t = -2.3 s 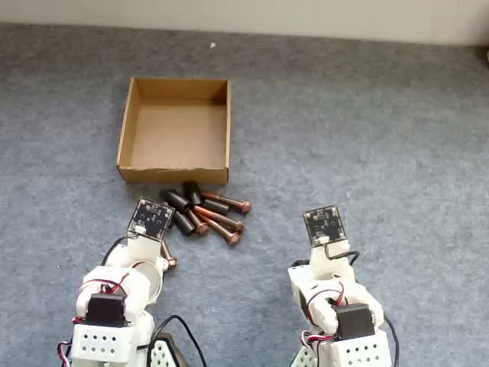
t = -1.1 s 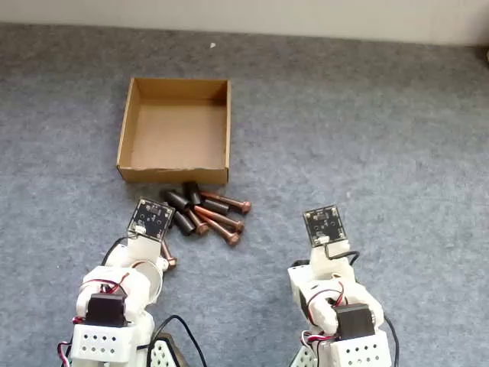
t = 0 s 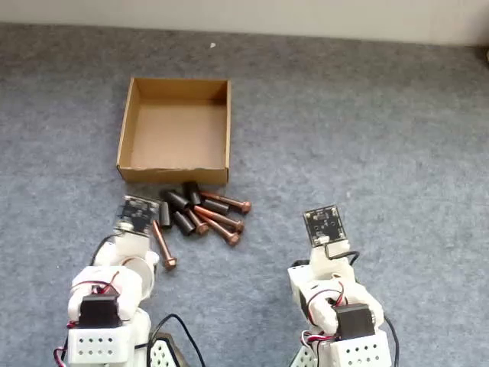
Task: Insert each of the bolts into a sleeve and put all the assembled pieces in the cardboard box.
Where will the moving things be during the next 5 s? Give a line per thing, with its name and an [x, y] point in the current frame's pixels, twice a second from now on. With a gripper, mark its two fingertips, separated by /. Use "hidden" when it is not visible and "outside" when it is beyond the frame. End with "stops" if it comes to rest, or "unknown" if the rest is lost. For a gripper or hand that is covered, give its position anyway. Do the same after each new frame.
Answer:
black sleeve: [183, 222] [183, 222] [183, 222] [183, 222] hidden hidden hidden hidden hidden hidden [322, 216]
copper bolt: [190, 213] [190, 213] [190, 213] [190, 213] hidden hidden hidden hidden hidden [201, 223] [201, 223]
left gripper: [131, 251]/[141, 252] [107, 252]/[117, 252] [100, 252]/[109, 252] [95, 254]/[104, 253] [86, 255]/[95, 254] [86, 255]/[95, 254] [86, 255]/[95, 254] [85, 250]/[95, 249] [84, 244]/[95, 244] [96, 233]/[107, 240] [125, 213]/[138, 235]
right gripper: [301, 264]/[310, 261] [311, 244]/[321, 242] [280, 237]/[296, 229] [217, 232]/[237, 217] [173, 223]/[194, 206] [174, 225]/[193, 210] [176, 227]/[193, 215] [205, 222]/[221, 211] [234, 216]/[250, 207] [267, 214]/[283, 208] [307, 219]/[323, 216]

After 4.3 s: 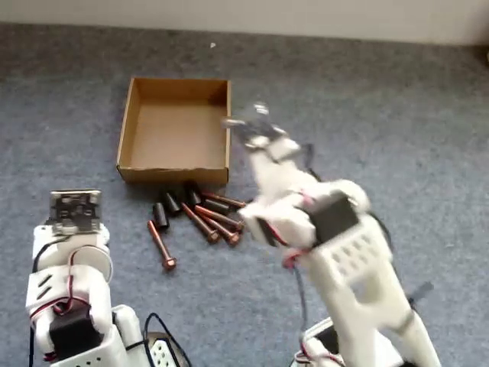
black sleeve: hidden hidden [323, 216] [327, 217] [329, 217] [329, 217] [327, 216] [320, 213] [296, 214] [244, 218] [217, 225]
black sleeve: [215, 206] [215, 206] [215, 206] hidden hidden hidden hidden hidden [219, 197] stops
copper bolt: [201, 223] [201, 223] [201, 223] [201, 223] [202, 224] [205, 225] [206, 226] hidden hidden [196, 179] [198, 186]
copper bolt: [218, 227] [218, 227] [218, 227] [218, 227] [218, 227] hidden hidden hidden [225, 218] stops
copper bolt: [219, 218] [219, 218] [219, 218] hidden [219, 218] hidden hidden hidden [225, 206] stops
copper bolt: [226, 201] [226, 201] [226, 201] [226, 201] hidden hidden [230, 188] stops
left gripper: [84, 241]/[95, 242] [114, 221]/[125, 237] [150, 207]/[155, 238] [187, 205]/[180, 245] [203, 209]/[197, 243] [207, 217]/[203, 236] [208, 217]/[207, 226] [203, 206]/[208, 213] [197, 193]/[207, 198] [190, 177]/[202, 180] [187, 176]/[200, 176]
right gripper: [251, 213]/[267, 204] [291, 217]/[307, 213] [315, 219]/[332, 218] [318, 219]/[335, 218] [321, 219]/[338, 219] [321, 219]/[338, 219] [318, 218]/[335, 218] [310, 216]/[329, 216] [285, 217]/[304, 215] [235, 224]/[253, 214] [208, 231]/[226, 217]

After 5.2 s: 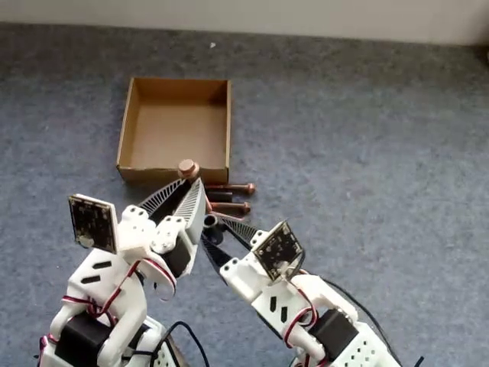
black sleeve: [213, 229] [215, 229] [216, 230] [224, 227] [243, 217] [215, 166] [200, 138] [202, 142] hidden [210, 158] hidden
copper bolt: [199, 190] [202, 197] [207, 206] [221, 218] [245, 220] [218, 170] [202, 143] [206, 149] stops
left gripper: [187, 179]/[200, 178] [190, 185]/[203, 185] [196, 194]/[208, 195] [182, 200]/[208, 203] [116, 203]/[158, 193] [106, 215]/[147, 201] [100, 222]/[140, 206] stops
right gripper: [203, 235]/[221, 219] [205, 235]/[220, 216] [207, 236]/[219, 214] [214, 232]/[227, 213] [231, 219]/[252, 207] [204, 168]/[225, 158] [190, 141]/[210, 132] [193, 153]/[215, 144] [190, 175]/[214, 163] [182, 200]/[204, 186] [183, 201]/[202, 190]

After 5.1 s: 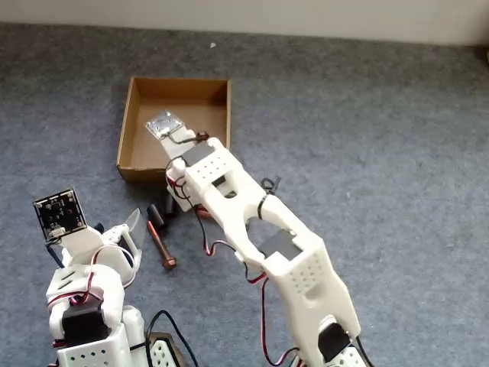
black sleeve: hidden hidden hidden hidden hidden [338, 199] [351, 199] [351, 199] [351, 199] [351, 199] [355, 195]
left gripper: [99, 223]/[139, 207] [100, 225]/[140, 209] [101, 225]/[140, 209] [109, 224]/[147, 212] [145, 211]/[172, 225] [182, 203]/[197, 240] [214, 203]/[217, 247] [231, 204]/[231, 243] [236, 210]/[235, 237] [233, 211]/[233, 221] [222, 200]/[227, 210]
right gripper: [185, 200]/[201, 190] [178, 170]/[195, 160] [195, 183]/[212, 173] [254, 206]/[273, 199] [295, 201]/[314, 200] [328, 197]/[347, 201] [340, 196]/[359, 202] [340, 196]/[359, 202] [340, 196]/[359, 202] [340, 196]/[359, 202] [344, 194]/[364, 200]

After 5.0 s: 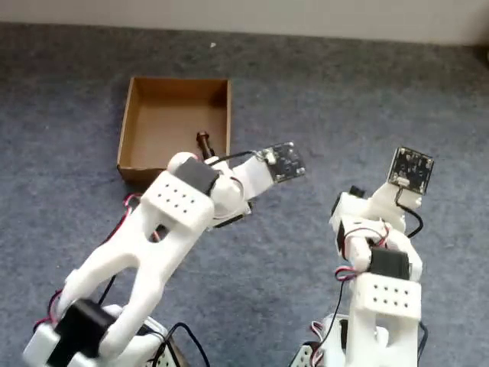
black sleeve: [355, 195] [315, 185] [264, 201] [249, 207] [234, 214] [219, 220] [219, 216] [220, 213] [220, 209] [222, 196] [237, 196]
copper bolt: hidden hidden [211, 183] [212, 183] [212, 182] [213, 181] [212, 181] [212, 180] [216, 183] [224, 197] [239, 200]
left gripper: [222, 200]/[227, 210] [212, 196]/[221, 203] [204, 170]/[219, 175] [204, 167]/[219, 172] [204, 164]/[220, 169] [204, 161]/[221, 167] [202, 161]/[220, 166] [201, 160]/[219, 166] [206, 164]/[224, 169] [195, 170]/[235, 184] [124, 167]/[164, 168]
right gripper: [344, 194]/[364, 200] [302, 184]/[324, 186] [252, 202]/[274, 195] [238, 211]/[256, 198] [223, 220]/[239, 202] [209, 229]/[222, 205] [209, 225]/[224, 201] [209, 221]/[225, 198] [212, 212]/[230, 188] [214, 203]/[232, 178] [225, 201]/[246, 183]

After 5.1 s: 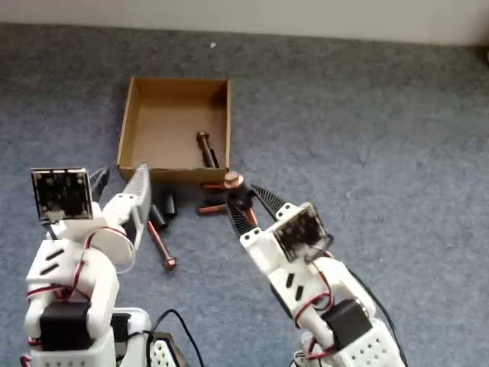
black sleeve: [210, 159] [210, 159] hidden [192, 165] [191, 166] hidden hidden [191, 166] hidden [191, 166] [191, 166]
black sleeve: [241, 196] [215, 162] [193, 131] hidden [220, 139] stops
black sleeve: [169, 203] [169, 203] [169, 203] [169, 203] [169, 203] [169, 203] hidden hidden hidden hidden [238, 277]
copper bolt: [207, 152] [207, 152] hidden [185, 161] [183, 162] [183, 162] hidden [183, 162] hidden [183, 162] [183, 162]
copper bolt: [243, 200] [218, 167] [196, 138] hidden [220, 145] stops
left gripper: [108, 167]/[145, 164] [91, 205]/[125, 194] [86, 212]/[120, 198] [81, 214]/[114, 199] [74, 217]/[107, 201] [70, 219]/[102, 202] stops
right gripper: [228, 201]/[250, 185] [204, 168]/[225, 155] [189, 135]/[208, 126] [200, 133]/[221, 128] [202, 176]/[225, 165] [167, 206]/[192, 192] [157, 209]/[182, 196] [163, 213]/[181, 202] [180, 228]/[197, 217] [217, 268]/[233, 257] [231, 283]/[247, 272]

